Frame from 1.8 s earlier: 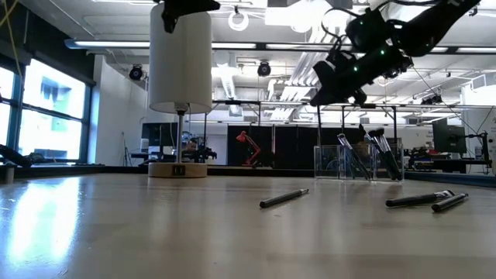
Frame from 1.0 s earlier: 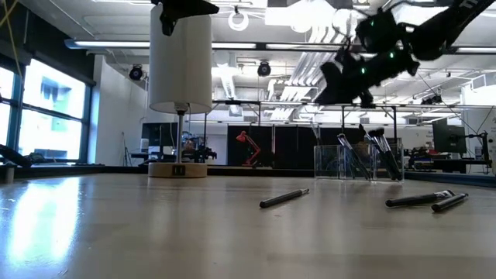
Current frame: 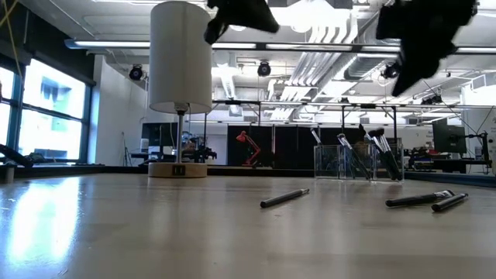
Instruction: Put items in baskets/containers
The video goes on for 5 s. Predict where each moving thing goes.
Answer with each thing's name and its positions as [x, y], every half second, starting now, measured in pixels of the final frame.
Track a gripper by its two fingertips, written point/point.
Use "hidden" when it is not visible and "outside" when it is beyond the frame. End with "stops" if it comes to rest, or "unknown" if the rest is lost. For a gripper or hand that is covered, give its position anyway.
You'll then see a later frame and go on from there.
thin black makeup brush: [284, 198] [284, 198] [284, 198] [284, 198] [284, 198] [284, 198] [284, 198] [279, 196] [270, 185] [277, 155] [273, 129]
robot's left gripper: [277, 31]/[278, 29] [310, 86]/[311, 85] [328, 140]/[334, 136] [310, 160]/[325, 155] [301, 162]/[315, 159] [301, 198]/[316, 197] [288, 207]/[304, 206] [286, 209]/[298, 209] [296, 203]/[296, 203] [305, 140]/[305, 140] [300, 130]/[300, 130]
robot's right gripper: [393, 94]/[393, 94] [432, 112]/[432, 112] [439, 110]/[439, 110] [438, 109]/[438, 109] [436, 109]/[436, 109] [433, 108]/[433, 108] [428, 103]/[428, 103] [427, 102]/[427, 102] [429, 101]/[428, 101] [428, 102]/[428, 102] [420, 103]/[420, 103]

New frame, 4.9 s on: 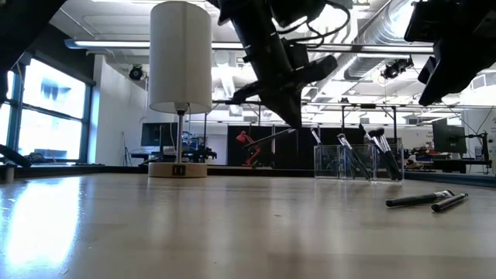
thin black makeup brush: [271, 137] [280, 96] [288, 55] [295, 37] [305, 91] [254, 171] [299, 186] stops
robot's left gripper: [297, 127]/[297, 127] [297, 107]/[297, 107] [289, 22]/[289, 22] [293, 5]/[293, 5] [307, 4]/[307, 4] [306, 14]/[306, 14] [302, 67]/[302, 67] [259, 95]/[259, 94] [254, 146]/[263, 142] [264, 174]/[275, 171] [261, 195]/[272, 195]
robot's right gripper: [423, 103]/[423, 103] [400, 102]/[400, 102] [314, 42]/[314, 43] [306, 19]/[306, 31] [291, 22]/[291, 33] [306, 45]/[306, 53] [338, 88]/[339, 91] [345, 95]/[345, 96] stops

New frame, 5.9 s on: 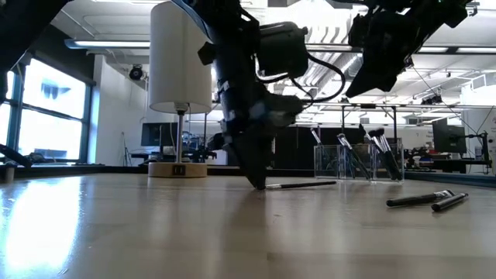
thin black makeup brush: [298, 185] [299, 128] [313, 114] [322, 119] [340, 129] [351, 117] [339, 105] [324, 119] [325, 141] [327, 153] [327, 153]
robot's left gripper: [244, 205]/[244, 205] [257, 133]/[257, 133] [288, 111]/[288, 111] [290, 111]/[290, 111] [304, 106]/[306, 103] [313, 98]/[323, 86] [299, 81]/[305, 76] [238, 104]/[241, 101] [220, 118]/[222, 115] [222, 115]/[223, 111] [242, 86]/[244, 82]
robot's right gripper: [347, 95]/[347, 95] [350, 87]/[347, 88] [344, 102]/[335, 95] [326, 131]/[319, 122] [330, 135]/[330, 135] [375, 145]/[375, 144] [324, 95]/[325, 96] [319, 121]/[320, 122] [319, 130]/[324, 132] [329, 70]/[333, 73] [352, 71]/[352, 71]

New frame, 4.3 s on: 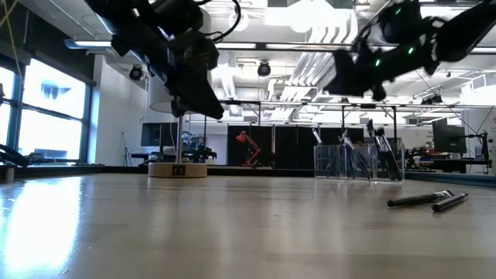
slim black makeup brush: [450, 202] [450, 202] [450, 202] [450, 202] [450, 202] [450, 202] [450, 202] [459, 202] [475, 201] [485, 197] [477, 181]
black brush with wide silver ferrule: [420, 199] [420, 199] [420, 199] [420, 199] [420, 199] [420, 199] [420, 199] [421, 199] [422, 199] [426, 200] [447, 202]
robot's left gripper: [221, 117]/[223, 113] [229, 107]/[230, 103] [268, 58]/[271, 54] [312, 64]/[317, 59] [284, 53]/[288, 46] [198, 51]/[198, 45] [166, 49]/[163, 44] [155, 60]/[151, 55] [149, 65]/[145, 60] stops
robot's right gripper: [322, 92]/[327, 95] [338, 59]/[338, 59] [402, 91]/[402, 91] [492, 124]/[492, 124] outside [475, 140]/[475, 140] [469, 164]/[470, 164] [464, 185]/[487, 183] [462, 204]/[487, 203] [452, 202]/[454, 202] [446, 181]/[446, 181]

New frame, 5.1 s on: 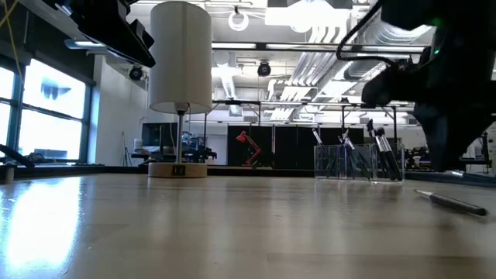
slim black makeup brush: [476, 177] [368, 116] [321, 100] [319, 115] [324, 132] [328, 145] [327, 153] stops
robot's left gripper: [154, 64]/[149, 61] [160, 65]/[157, 62] [179, 73]/[179, 70] [181, 78]/[183, 76] [182, 78]/[184, 75] [185, 75]/[187, 71] [182, 78]/[184, 75] [159, 30]/[159, 25] [117, 47]/[117, 47] [108, 57]/[108, 57] [113, 61]/[113, 61]
robot's right gripper: [440, 170]/[440, 170] [347, 100]/[347, 100] [310, 81]/[310, 81] [309, 90]/[309, 90] [317, 107]/[317, 107] [318, 112]/[321, 113] [308, 24]/[313, 28] [290, 15]/[296, 18] [290, 9]/[295, 16] [316, 76]/[325, 81] [331, 96]/[342, 100]

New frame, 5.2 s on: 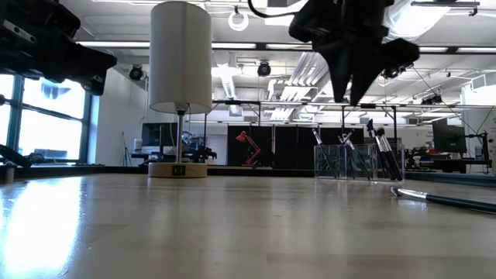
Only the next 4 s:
black brush with wide silver ferrule: [449, 201] [449, 201] [449, 201] [451, 201] [377, 154] [318, 105] [328, 124] [329, 140] [326, 149]
robot's right gripper: [339, 101]/[351, 104] [370, 133]/[385, 132] [383, 178]/[400, 178] [394, 199]/[404, 199] [345, 143]/[345, 143] [312, 86]/[312, 86] [329, 96]/[329, 96] [322, 115]/[322, 115] [318, 117]/[320, 118]

